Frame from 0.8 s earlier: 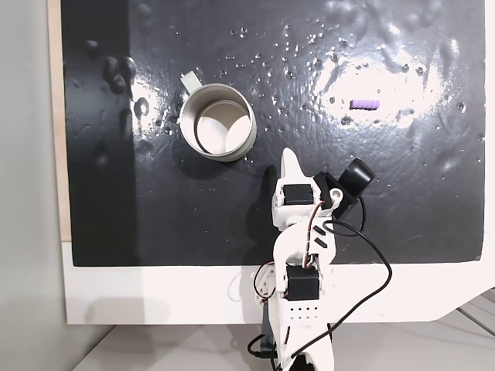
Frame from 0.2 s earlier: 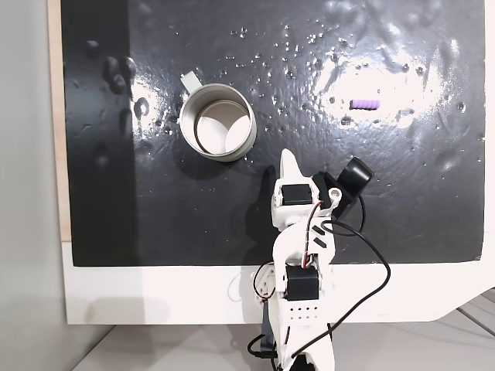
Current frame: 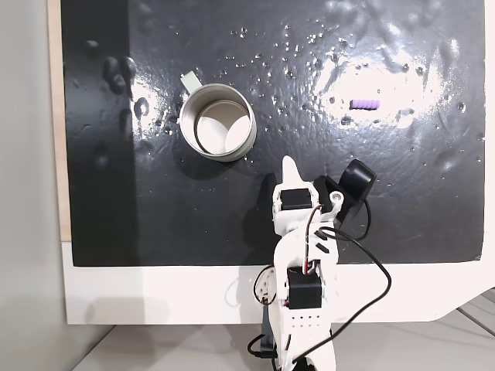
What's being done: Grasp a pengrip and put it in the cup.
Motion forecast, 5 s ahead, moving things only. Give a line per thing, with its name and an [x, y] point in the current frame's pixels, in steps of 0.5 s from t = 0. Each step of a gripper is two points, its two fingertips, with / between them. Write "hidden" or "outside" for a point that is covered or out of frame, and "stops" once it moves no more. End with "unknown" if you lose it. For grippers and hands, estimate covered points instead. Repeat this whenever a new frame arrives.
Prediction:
purple pen grip: [364, 104] [364, 104] [364, 104] [364, 104] [364, 104] [364, 107] [369, 118] [388, 118] hidden hidden hidden
white robot gripper: [288, 157]/[287, 161] [342, 159]/[340, 165] [394, 117]/[390, 133] [381, 90]/[378, 130] [374, 81]/[371, 126] [371, 88]/[368, 124] [373, 111]/[371, 124] [393, 112]/[391, 125] [339, 101]/[344, 124] [267, 88]/[281, 123] [195, 74]/[218, 122]

